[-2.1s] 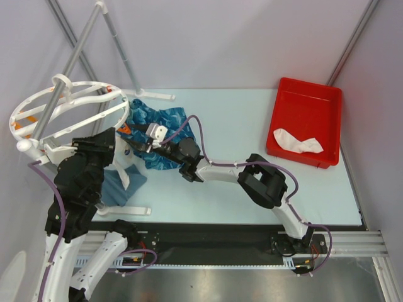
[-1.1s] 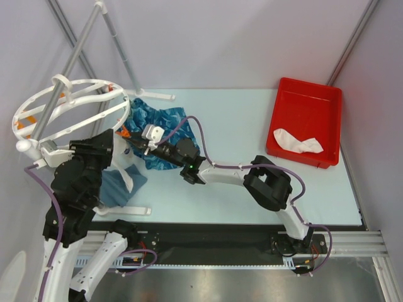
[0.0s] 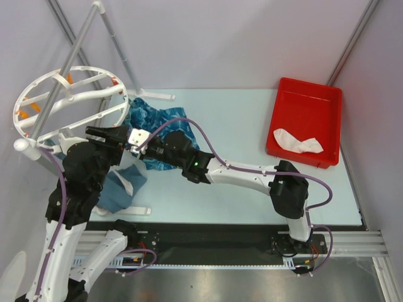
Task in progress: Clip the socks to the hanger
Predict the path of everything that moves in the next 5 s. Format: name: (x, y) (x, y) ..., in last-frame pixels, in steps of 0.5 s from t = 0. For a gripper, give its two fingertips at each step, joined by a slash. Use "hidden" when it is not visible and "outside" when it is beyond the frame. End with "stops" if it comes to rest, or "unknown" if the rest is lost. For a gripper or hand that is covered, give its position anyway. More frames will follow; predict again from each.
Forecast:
white sock: (297, 143) (297, 143) (297, 143) (297, 143) (297, 143) (297, 143) (297, 143) (297, 143) (297, 143) (297, 139) (299, 127)
robot's left gripper: (123, 141)/(127, 126) (117, 138)/(121, 126) (118, 135)/(123, 121) stops
robot's right gripper: (129, 141)/(131, 138) (130, 136)/(131, 133) (130, 136)/(132, 133) (130, 135)/(132, 132) (129, 136)/(130, 133) (126, 140)/(133, 125) (144, 136)/(155, 120) (238, 90)/(255, 89) (283, 124)/(293, 130) (287, 133)/(288, 134) (299, 111)/(299, 111)

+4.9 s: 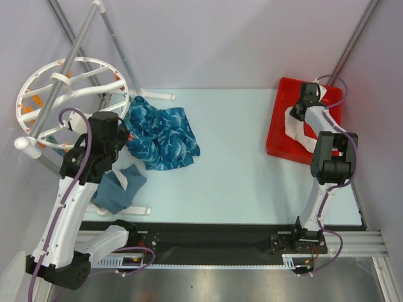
white sock: (299, 130) (299, 107) (297, 117) (290, 136) (291, 136) (293, 131) (300, 118) (293, 80) (207, 122) (170, 154) (154, 160)
robot's right gripper: (297, 116)/(297, 116) (303, 95)/(303, 95) (302, 114)/(302, 114) (304, 114)/(314, 120) (301, 121)/(305, 124) (302, 125)/(302, 126) (313, 99)/(313, 99) (293, 63)/(293, 63) (203, 115)/(203, 115) (160, 144)/(160, 144) (149, 147)/(149, 147)

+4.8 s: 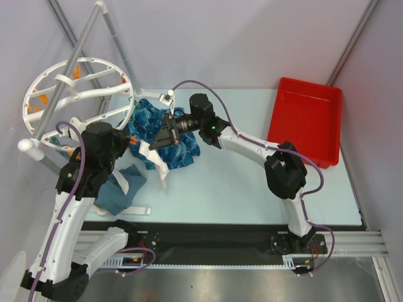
white sock: (155, 160) (154, 160) (148, 155) (147, 157) (145, 154) (144, 154) (144, 154) (140, 155) (141, 159) (137, 156) (137, 156)
round white hanger: (79, 104) (79, 104) (79, 104) (79, 104) (79, 104) (79, 104) (78, 106) (65, 108) stops
orange clothes clip: (132, 140) (132, 140) (132, 140) (132, 140) (130, 139) (130, 139) (129, 139) (125, 135) (122, 133) stops
robot's left gripper: (124, 137)/(126, 132) (124, 136)/(126, 132) (124, 137)/(126, 132) (124, 137)/(126, 132) (124, 136)/(126, 132) (124, 137)/(127, 133) (123, 140)/(129, 130) (121, 143)/(130, 125) (132, 138)/(144, 124) (167, 153)/(181, 149) (175, 179)/(185, 181)
robot's right gripper: (150, 147)/(150, 147) (148, 147)/(148, 147) (144, 146)/(144, 146) (141, 147)/(141, 147) (139, 143)/(139, 143) (136, 140)/(136, 140) (135, 141)/(135, 141) (135, 141)/(135, 140) (151, 134)/(156, 132) (214, 154)/(234, 152) (242, 185)/(258, 188)

